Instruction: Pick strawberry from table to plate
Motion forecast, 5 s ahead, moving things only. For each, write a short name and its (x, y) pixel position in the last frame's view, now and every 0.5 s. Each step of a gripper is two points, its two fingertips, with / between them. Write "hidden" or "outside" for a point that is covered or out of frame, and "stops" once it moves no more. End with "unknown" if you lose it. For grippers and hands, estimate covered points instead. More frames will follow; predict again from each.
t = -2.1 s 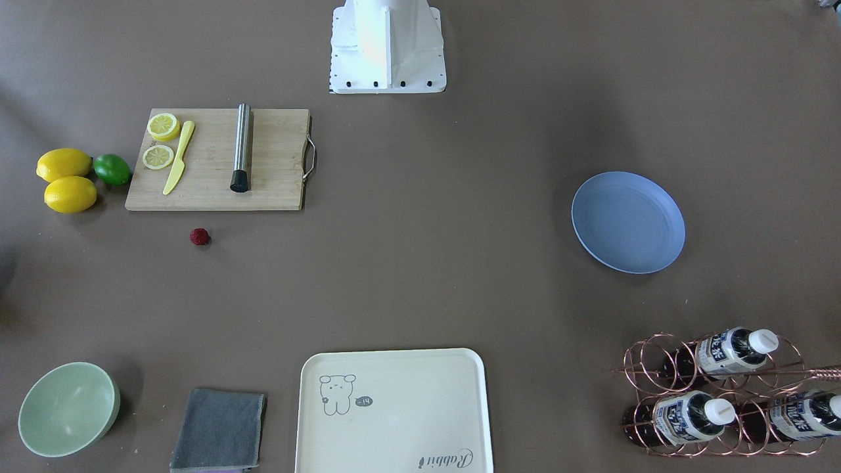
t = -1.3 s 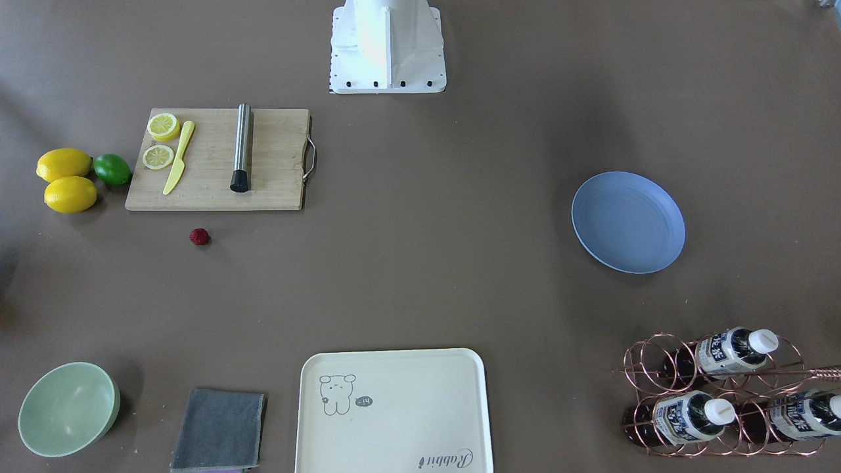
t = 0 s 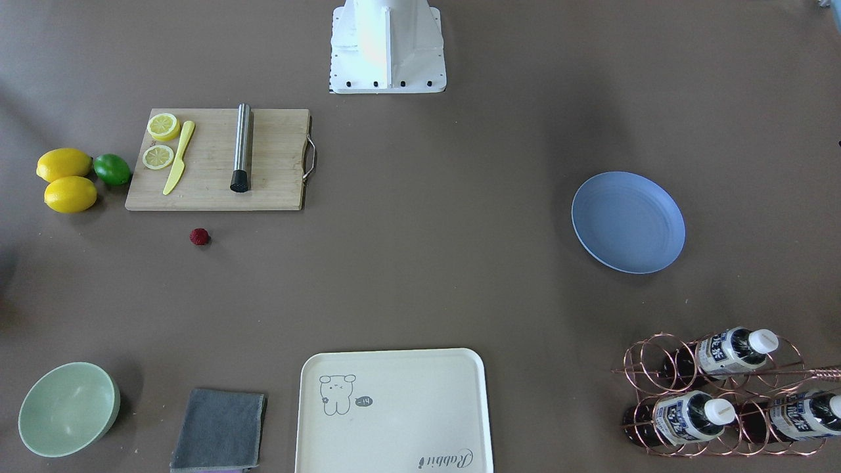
blue plate: (628, 222) (628, 222) (628, 222) (628, 222) (628, 222) (628, 222) (629, 222) (629, 222) (584, 216) (519, 207) (454, 198)
robot's left gripper: outside outside outside/(834, 147) (824, 172)/(777, 169) (745, 193)/(703, 192) (714, 220)/(678, 217) (697, 224)/(665, 222) (682, 226)/(672, 225) (670, 226)/(668, 226) (635, 212)/(633, 212) (535, 199)/(533, 199)

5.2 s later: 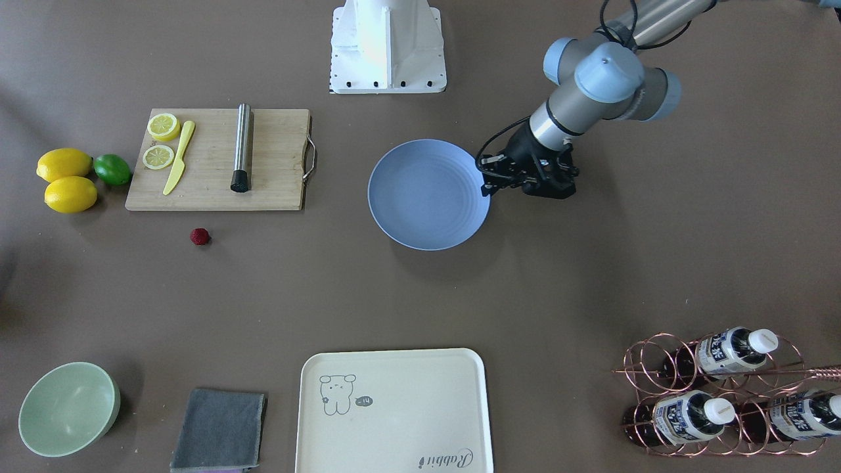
blue plate: (428, 194) (404, 199) (381, 204) stops
red strawberry: (200, 236) (200, 236) (200, 236) (200, 236) (200, 236) (200, 236) (198, 236) (195, 236) (252, 214) (310, 191) (350, 189)
robot's left gripper: (487, 194)/(485, 194) (439, 196)/(438, 196) (438, 202)/(435, 201) (473, 203)/(440, 201) (529, 210)/(487, 208) (577, 218)/(534, 216) (582, 219)/(540, 217) (585, 216)/(542, 214) (593, 208)/(550, 206) (652, 202)/(608, 199) (704, 203)/(658, 197)
robot's right gripper: outside outside outside (44, 199)/outside (156, 211)/(103, 215) (197, 232)/(150, 237) (210, 237)/(169, 242) (209, 237)/(186, 240) (220, 220)/(203, 223) (302, 194)/(286, 195) (377, 191)/(362, 191)

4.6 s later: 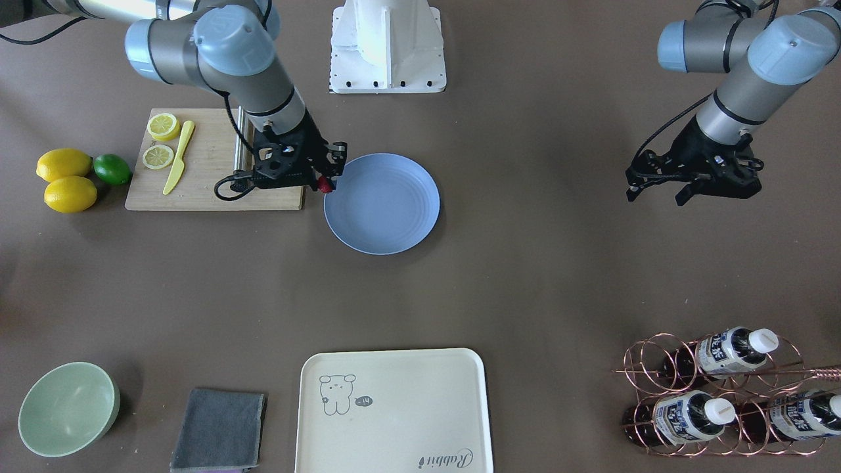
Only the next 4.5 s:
red strawberry: (326, 185) (359, 191) (382, 195) stops
robot's left gripper: (672, 202)/(627, 198) (706, 202)/(660, 197) (708, 201)/(661, 196) (708, 202)/(661, 196) (723, 200)/(676, 195) (755, 196)/(707, 190) (787, 196)/(738, 191) outside/(803, 178) outside/(830, 164) outside/(833, 162)
robot's right gripper: (329, 188)/(313, 190) (383, 193)/(369, 194) (391, 198)/(377, 198) (399, 198)/(368, 199) (289, 202)/(240, 203) (75, 206)/(18, 213) outside outside stops

